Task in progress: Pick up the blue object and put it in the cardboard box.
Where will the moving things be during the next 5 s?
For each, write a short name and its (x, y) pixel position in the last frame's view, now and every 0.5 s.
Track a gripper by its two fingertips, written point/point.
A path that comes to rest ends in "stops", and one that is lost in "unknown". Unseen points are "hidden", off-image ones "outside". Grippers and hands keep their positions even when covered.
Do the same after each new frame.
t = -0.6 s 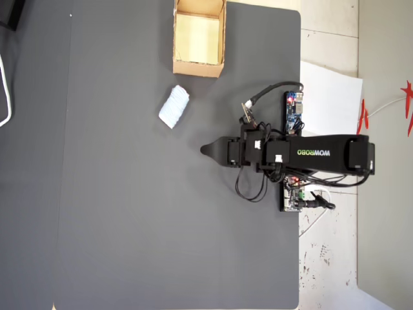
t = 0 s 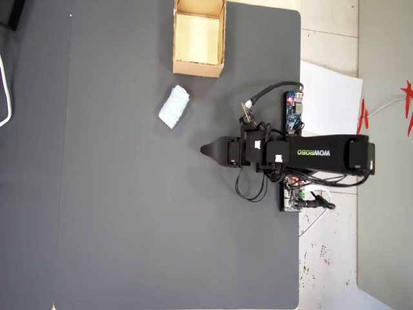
black robot gripper: (201, 150)/(203, 150) (201, 150)/(203, 150) (201, 150)/(203, 150) (201, 150)/(203, 150) (201, 150)/(203, 150) (201, 150)/(203, 150) (199, 142)/(208, 153) (183, 127)/(196, 142) (167, 102)/(184, 120) (160, 100)/(180, 113) (161, 101)/(177, 111)

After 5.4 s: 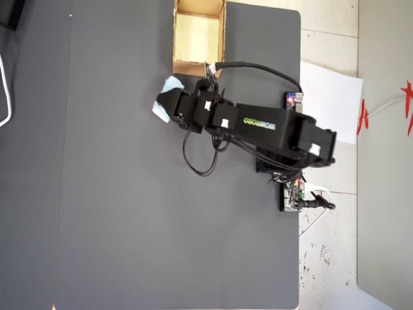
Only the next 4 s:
light blue yarn spool: (168, 99) (177, 62) (197, 34) (199, 45) stops
black robot gripper: (157, 98)/(174, 109) (167, 58)/(181, 74) (188, 25)/(196, 45) (192, 17)/(196, 45) (185, 74)/(192, 94) (189, 124)/(196, 132) (198, 145)/(201, 146) (200, 150)/(203, 151) (201, 150)/(203, 151)

